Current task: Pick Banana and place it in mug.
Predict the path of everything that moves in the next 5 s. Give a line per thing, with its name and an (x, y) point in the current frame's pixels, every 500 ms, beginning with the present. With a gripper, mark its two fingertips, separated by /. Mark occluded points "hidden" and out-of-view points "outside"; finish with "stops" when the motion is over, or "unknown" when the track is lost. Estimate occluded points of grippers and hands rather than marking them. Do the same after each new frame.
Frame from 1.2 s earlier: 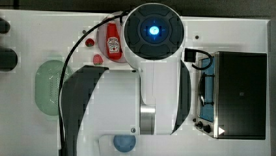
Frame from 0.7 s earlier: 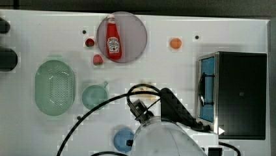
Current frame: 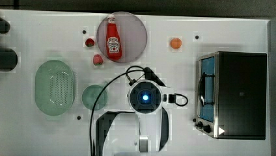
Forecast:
yellow peeled toy banana: hidden hidden hidden hidden (147, 85) hidden hidden hidden (83, 99) (97, 103) (97, 98)
gripper: (152, 104)/(138, 88) (153, 99)/(141, 84) (149, 101)/(138, 88) (146, 97)/(140, 90) (148, 94)/(143, 88) (149, 95)/(143, 88) (126, 103)/(119, 95) (68, 113)/(62, 105) (76, 103)/(71, 97) (88, 112)/(82, 102) (90, 111)/(81, 93)

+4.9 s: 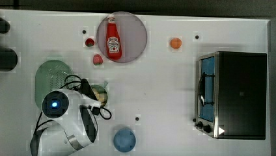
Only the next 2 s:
gripper: (91, 112)/(82, 95) (93, 108)/(83, 89) (123, 102)/(107, 75) (177, 116)/(161, 87) (185, 115)/(169, 88)

